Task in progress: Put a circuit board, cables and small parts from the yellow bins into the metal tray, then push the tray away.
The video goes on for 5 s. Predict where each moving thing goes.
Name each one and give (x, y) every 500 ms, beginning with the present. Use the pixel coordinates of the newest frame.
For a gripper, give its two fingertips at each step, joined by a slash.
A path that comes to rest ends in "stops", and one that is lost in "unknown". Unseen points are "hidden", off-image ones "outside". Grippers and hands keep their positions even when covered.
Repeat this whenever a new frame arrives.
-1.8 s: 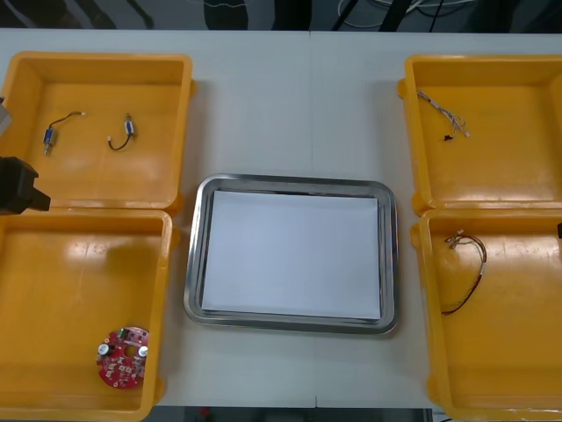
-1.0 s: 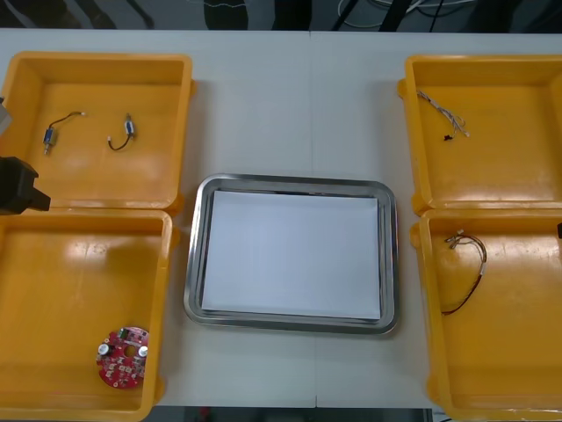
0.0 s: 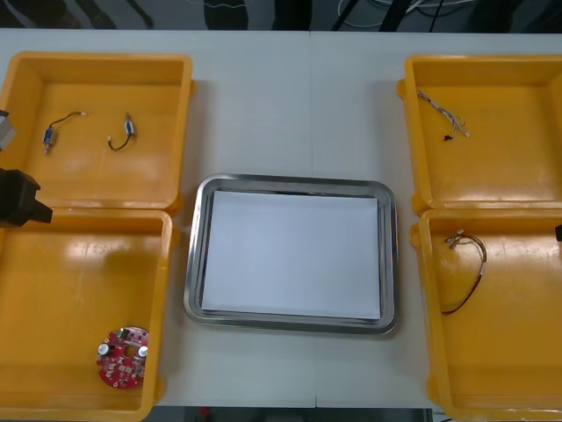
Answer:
red round circuit board: (125, 357) (125, 357) (125, 357) (125, 357) (125, 357) (125, 357) (125, 357) (125, 358) (123, 357) (123, 357) (112, 344)
robot's left gripper: (48, 219)/(16, 221) (41, 267)/(7, 265) (53, 286)/(21, 280) (79, 307)/(50, 299) (94, 334)/(67, 323) (109, 342)/(83, 329) (109, 348)/(84, 335) (113, 353)/(88, 341) (113, 353)/(89, 341) (108, 349)/(101, 345) (104, 344)/(96, 341)
robot's right gripper: (556, 236)/outside (555, 242)/outside (542, 255)/outside (522, 274)/(555, 282) (502, 283)/(534, 296) (485, 284)/(517, 296) (474, 276)/(503, 289) (474, 272)/(502, 285) (474, 272)/(501, 286) (472, 266)/(498, 279) (466, 269)/(493, 282)

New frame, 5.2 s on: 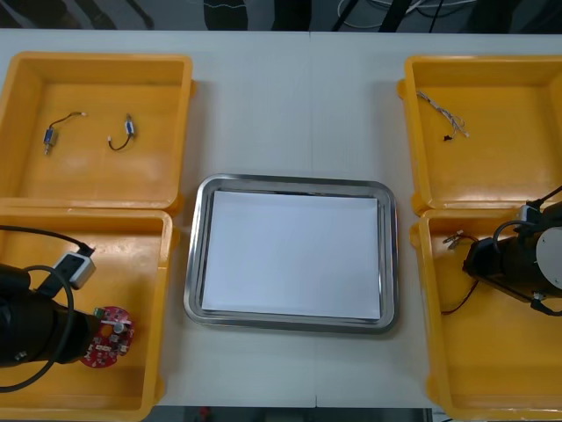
red round circuit board: (105, 336) (76, 314) (79, 310) (82, 305) stops
red, black and yellow cable: (468, 272) (468, 273) (475, 274) (502, 274) (532, 268) (526, 268) (528, 291) (484, 285) (457, 276) (449, 276) (443, 278)
robot's left gripper: (86, 330)/(78, 327) (58, 310)/(50, 309) (63, 307)/(54, 307) (70, 306)/(41, 303) (52, 299)/(21, 297) (56, 276)/(26, 274) (67, 272)/(38, 273) (79, 284)/(51, 284) (79, 287)/(51, 287) (81, 286)/(53, 287) (73, 288)/(64, 288)
robot's right gripper: (466, 269)/(492, 282) (479, 274)/(479, 275) (484, 279)/(484, 279) (516, 272)/(517, 273) (550, 258)/(551, 258) (540, 256)/(541, 256) (540, 277)/(541, 277) (488, 271)/(489, 270) (459, 261)/(460, 261) (450, 261)/(451, 261) (444, 263)/(445, 262)

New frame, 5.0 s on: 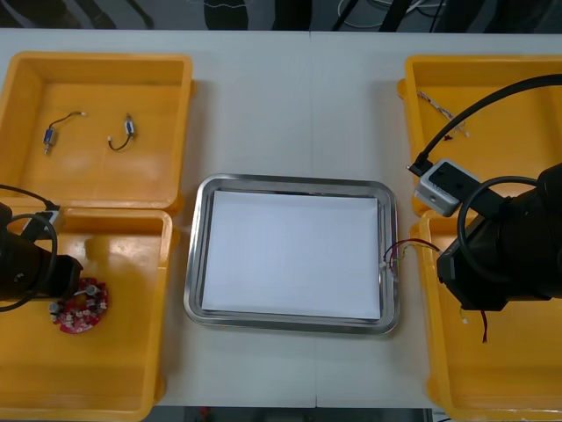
red round circuit board: (79, 305) (73, 307) (66, 284) (102, 262) (171, 260) (220, 276) (231, 283) stops
red, black and yellow cable: (443, 278) (443, 278) (443, 278) (443, 278) (443, 278) (443, 278) (443, 278) (443, 278) (438, 276) (429, 273) (416, 270)
robot's left gripper: (73, 288)/(64, 288) (71, 287)/(66, 287) (64, 262)/(59, 261) (100, 227)/(95, 226) (172, 233)/(167, 232) (225, 257)/(220, 255) (233, 262)/(228, 260) (233, 256)/(229, 254) (243, 261)/(218, 250) (242, 254)/(214, 246) (199, 212)/(167, 211)
robot's right gripper: (444, 263)/(445, 262) (445, 262)/(445, 262) (445, 262)/(445, 262) (444, 262)/(445, 261) (444, 262)/(445, 261) (444, 262)/(445, 261) (445, 261)/(445, 261) (445, 261)/(445, 261) (445, 261)/(445, 261) (442, 260)/(443, 260) (413, 255)/(414, 255)

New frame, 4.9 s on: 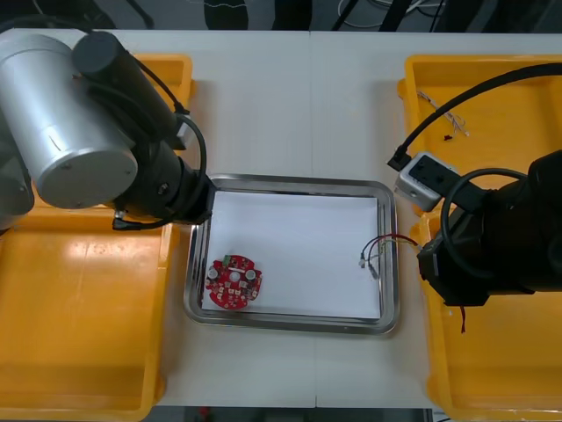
red, black and yellow cable: (421, 270) (393, 270) (364, 271) (344, 271) (336, 271) (332, 272) stops
robot's left gripper: (207, 214)/(176, 213) (158, 182)/(126, 184) (102, 163)/(71, 163) (70, 156)/(40, 155) (63, 135)/(34, 139) (68, 140)/(40, 140) (68, 148)/(40, 145) (73, 144)/(46, 141) (69, 145)/(42, 143) (69, 143)/(44, 142) (66, 143)/(58, 142)
robot's right gripper: (423, 257)/(423, 256) (378, 254)/(379, 253) (355, 258)/(355, 258) (332, 263)/(332, 262) (327, 269)/(327, 268) (321, 280)/(327, 253) (327, 278)/(333, 249) (346, 244)/(356, 214) (367, 178)/(383, 151) (453, 125)/(479, 105) (512, 124)/(543, 111)

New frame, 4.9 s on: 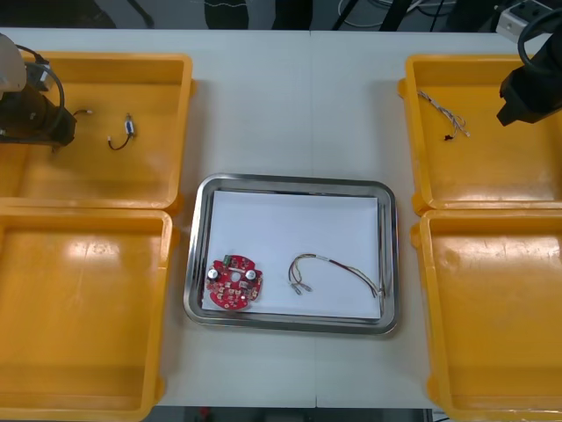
small blue solenoid with wire: (63, 128) (69, 133) (54, 119) (96, 109) (148, 111) (199, 155) (225, 194) (229, 210) hidden hidden (227, 214)
robot's left gripper: (66, 143)/(57, 142) (70, 146)/(61, 146) (54, 132)/(45, 131) (75, 107)/(65, 104) (145, 126)/(135, 124) (212, 172)/(202, 171) (222, 206)/(212, 205) (227, 220)/(219, 219) (235, 224)/(213, 221) (239, 223)/(212, 219) (235, 214)/(206, 212)
robot's right gripper: (501, 122)/(532, 107) (525, 126)/(557, 116) (509, 102)/(540, 96) (472, 102)/(499, 99) (458, 119)/(484, 118) (446, 131)/(471, 130) (434, 136)/(457, 137) (431, 139)/(455, 139) (435, 141)/(452, 141) (441, 140)/(442, 140) (451, 142)/(451, 142)

